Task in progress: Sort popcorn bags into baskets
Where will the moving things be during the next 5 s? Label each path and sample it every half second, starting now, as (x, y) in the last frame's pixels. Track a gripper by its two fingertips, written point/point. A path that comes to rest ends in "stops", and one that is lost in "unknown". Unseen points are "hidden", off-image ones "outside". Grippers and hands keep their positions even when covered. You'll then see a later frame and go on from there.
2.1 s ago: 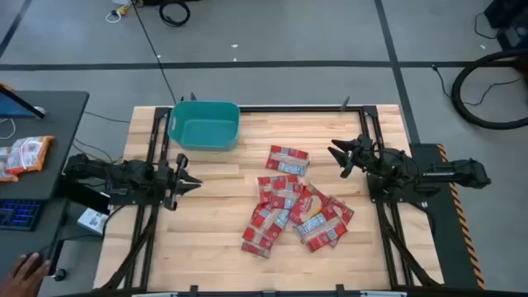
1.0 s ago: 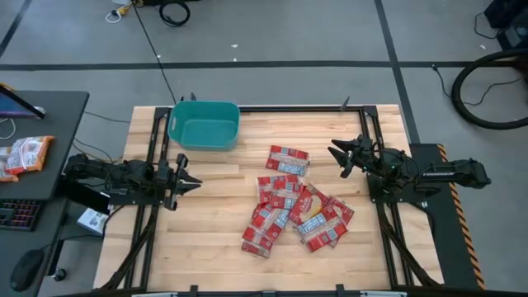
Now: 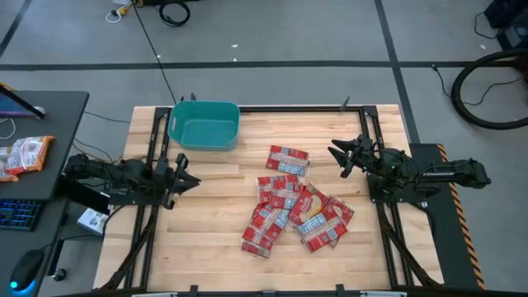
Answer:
red popcorn bag: (278, 189) (278, 189) (278, 189) (278, 189) (278, 189) (278, 189) (278, 189) (278, 189) (275, 187) (260, 173) (241, 144)
red popcorn bag: (285, 200) (285, 200) (285, 200) (285, 200) (285, 200) (285, 200) (285, 200) (285, 200) (287, 198) (291, 190) (292, 186)
red popcorn bag: (270, 221) (270, 221) (270, 221) (270, 221) (270, 221) (270, 221) (270, 221) (270, 221) (271, 220) (275, 214) (276, 210)
robot's left gripper: (200, 180)/(199, 183) (192, 172)/(191, 175) (215, 178)/(214, 180) (238, 190)/(238, 198) (256, 187)/(255, 197) (263, 185)/(257, 194) (266, 185)/(259, 191) (270, 185)/(263, 190) (267, 183)/(267, 183) (244, 171)/(244, 172) (225, 144)/(225, 144)
robot's right gripper: (328, 147)/(332, 141) (328, 147)/(332, 141) (332, 142)/(335, 136) (334, 139)/(337, 133) (327, 156)/(327, 148) (322, 170)/(321, 161) (323, 175)/(321, 166) stops

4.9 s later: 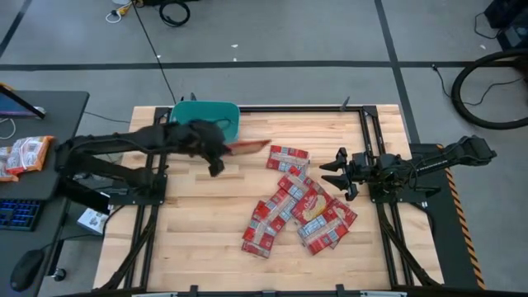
red popcorn bag: (247, 148) (220, 127) (209, 127) (205, 130) (200, 131) (203, 134) stops
robot's left gripper: (231, 149)/(231, 150) (208, 132)/(208, 133) (201, 131)/(202, 131) (195, 133)/(196, 134) (186, 130)/(190, 132) (193, 114)/(199, 120) (229, 125)/(232, 134) (254, 174)/(256, 182) (267, 188)/(268, 197) (274, 183)/(276, 191) (278, 178)/(281, 184)

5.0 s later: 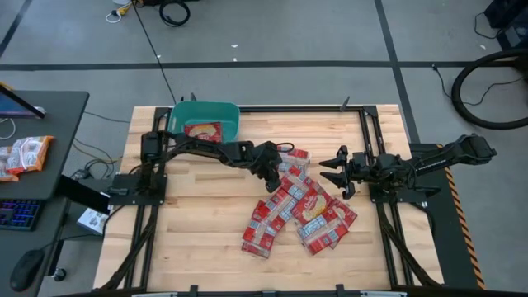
red popcorn bag: (292, 186) (292, 186) (293, 185) (293, 185) (293, 178) (279, 155) (247, 127) (219, 116) (198, 122) (185, 127) (192, 131)
robot's left gripper: (278, 178)/(281, 184) (282, 181)/(285, 187) (282, 179)/(285, 185) (285, 185)/(287, 189) (287, 184)/(287, 184) (269, 161)/(269, 161) (234, 132)/(235, 132) (207, 120)/(207, 120) (178, 120)/(178, 120) (172, 122)/(172, 122) (179, 125)/(179, 125)

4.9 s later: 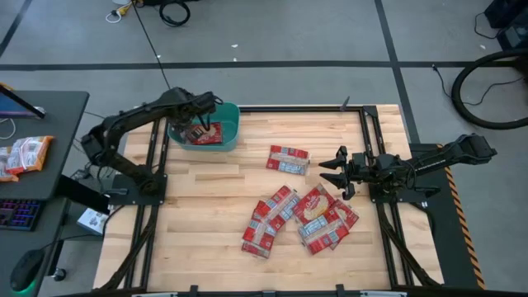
red popcorn bag: (191, 130) (195, 131) (198, 131) (199, 130) (199, 129) (201, 129) stops
robot's left gripper: (177, 123)/(177, 123) (185, 128)/(185, 129) (189, 127)/(193, 129) (222, 136)/(225, 142) (217, 155)/(219, 161) (220, 144)/(222, 150) (225, 141)/(227, 148) (257, 151)/(256, 158) (275, 156)/(275, 163) (284, 153)/(285, 159) (282, 158)/(282, 163)

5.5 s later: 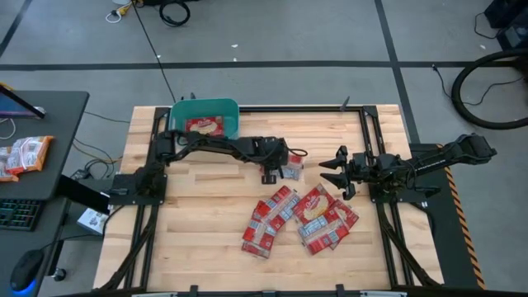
red popcorn bag: (282, 165) (273, 162) (259, 141) (232, 124) (213, 120) (207, 123) (202, 127) stops
robot's left gripper: (278, 163)/(278, 163) (268, 154)/(268, 154) (255, 136)/(255, 136) (225, 121)/(225, 121) (205, 116)/(205, 116) (195, 119)/(196, 122) (215, 120)/(218, 127) (238, 151)/(240, 159) (262, 189)/(263, 197) (279, 208)/(281, 221) (287, 215)/(288, 229)

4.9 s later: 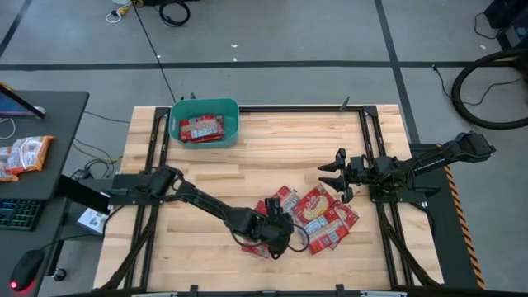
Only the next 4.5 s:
red popcorn bag: (279, 207) (279, 207) (276, 201) (274, 201) (275, 198) (271, 193) (268, 191) (262, 186) (232, 155) (205, 132)
red popcorn bag: (264, 226) (264, 226) (259, 219) (257, 218) (255, 214) (247, 204) (244, 201) stops
red popcorn bag: (260, 236) (260, 236) (257, 235) (257, 234) (255, 232) (250, 225) stops
robot's left gripper: (287, 214)/(288, 228) (287, 216)/(288, 230) (271, 211)/(271, 223) (279, 210)/(280, 223) (278, 203)/(278, 214) (267, 198)/(267, 206) (266, 201)/(266, 201) (256, 190)/(256, 191) (226, 160)/(227, 161) (206, 139)/(206, 140)

